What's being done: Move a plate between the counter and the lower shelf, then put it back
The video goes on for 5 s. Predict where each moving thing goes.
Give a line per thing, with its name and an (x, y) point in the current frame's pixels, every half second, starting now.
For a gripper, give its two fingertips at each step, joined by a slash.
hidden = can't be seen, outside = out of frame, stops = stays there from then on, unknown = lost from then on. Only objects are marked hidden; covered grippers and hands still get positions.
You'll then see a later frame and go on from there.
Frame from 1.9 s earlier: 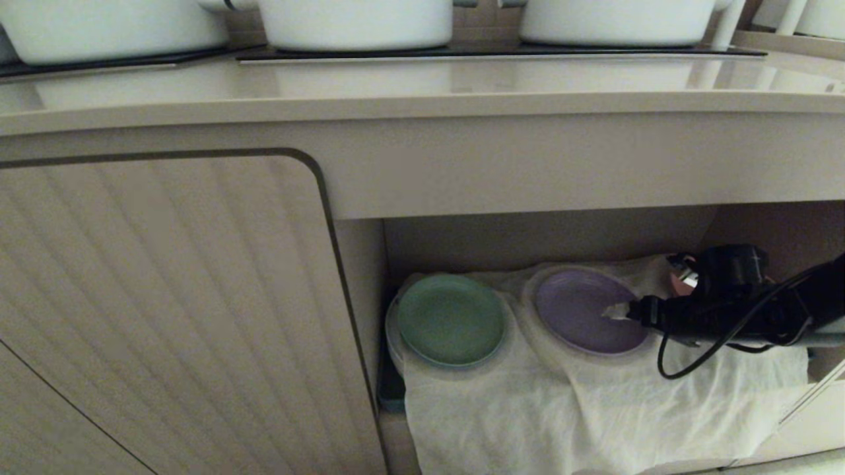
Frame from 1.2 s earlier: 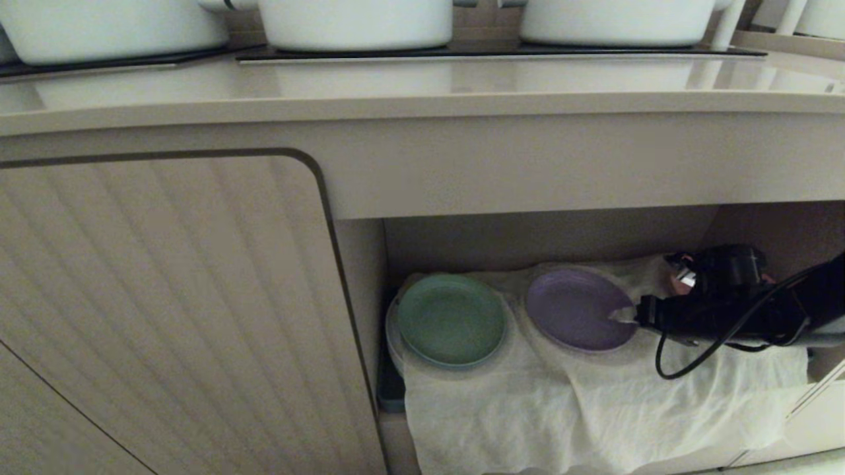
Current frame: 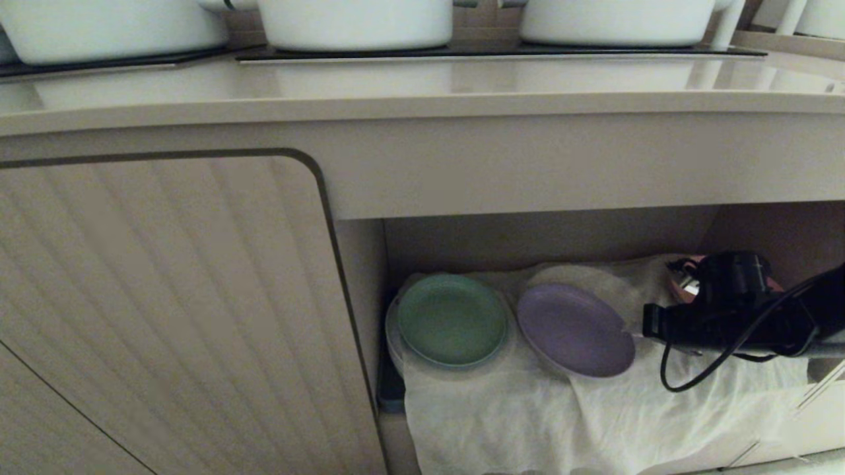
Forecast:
purple plate: (576, 330) (581, 342) (589, 359) (598, 383) (607, 406) (623, 432) (638, 460) (657, 467) (672, 471) (681, 474) (682, 473)
robot's right gripper: (627, 333)/(628, 333) (634, 347)/(636, 348) (641, 353)/(643, 353) (649, 363)/(651, 364) (666, 398)/(668, 399) (686, 423)/(688, 424) (710, 457)/(712, 458) (740, 474)/outside outside outside outside

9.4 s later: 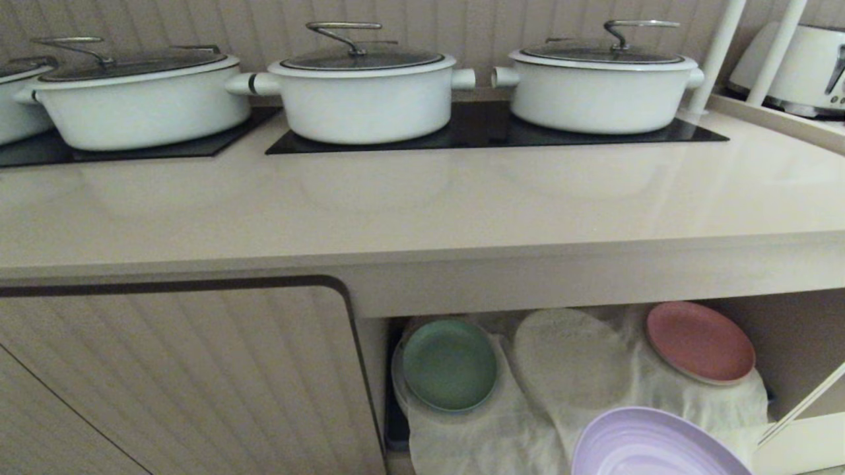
purple plate: (669, 474) (669, 474) (668, 474) (668, 474) (667, 474) (665, 474) (662, 474) (659, 474) (650, 463) (633, 419) (602, 377)
robot's right gripper: outside outside outside outside outside outside outside outside (743, 469)/(745, 469) (708, 416)/(711, 416) (665, 366)/(667, 366)

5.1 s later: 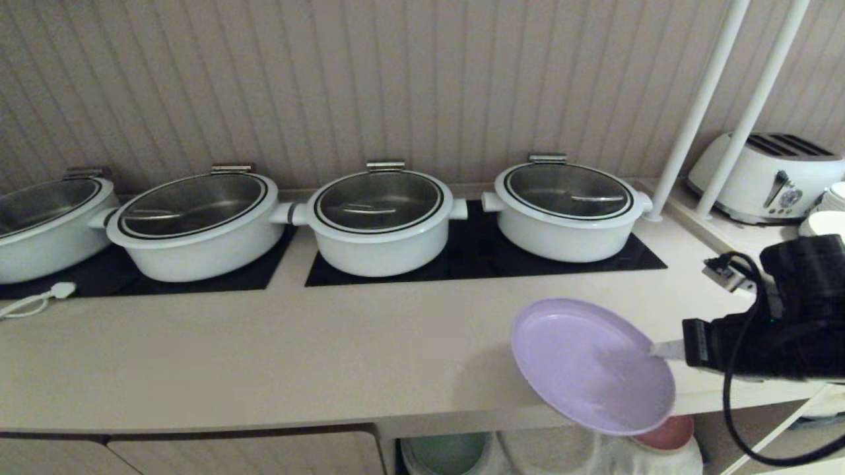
purple plate: (593, 367) (561, 347) (553, 347) stops
robot's right gripper: (655, 355)/(657, 356) (618, 338)/(620, 338) (610, 339)/(612, 339) (608, 341)/(610, 342) (608, 344)/(610, 344) (607, 345)/(609, 345) stops

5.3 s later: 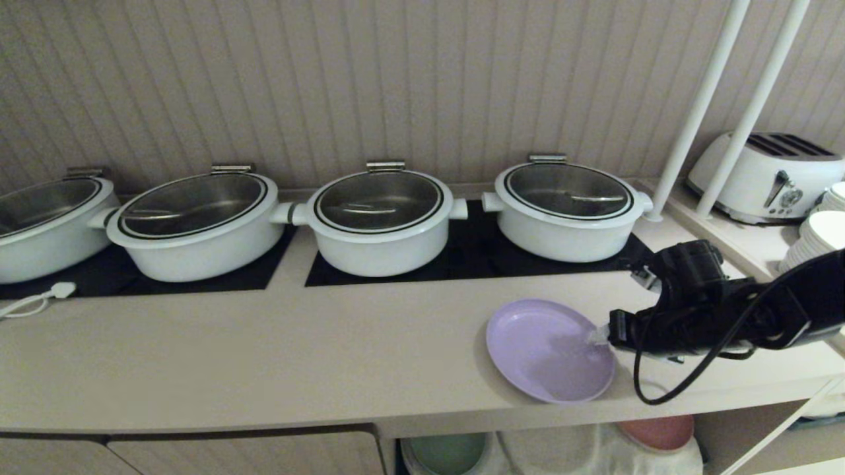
robot's right gripper: (591, 343)/(619, 351) (584, 339)/(628, 351) (587, 334)/(638, 348) (596, 325)/(650, 339) (606, 326)/(663, 340) (628, 338)/(662, 346) (655, 338)/(658, 339) (690, 348)/(692, 348) (731, 346)/(734, 346) (793, 367)/(796, 367) outside

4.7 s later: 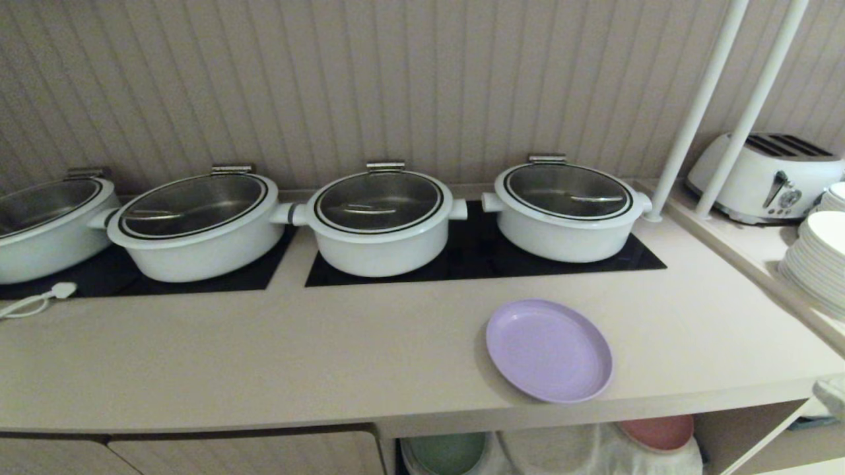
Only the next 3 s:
robot's right gripper: (819, 392)/(822, 392) outside outside outside outside stops

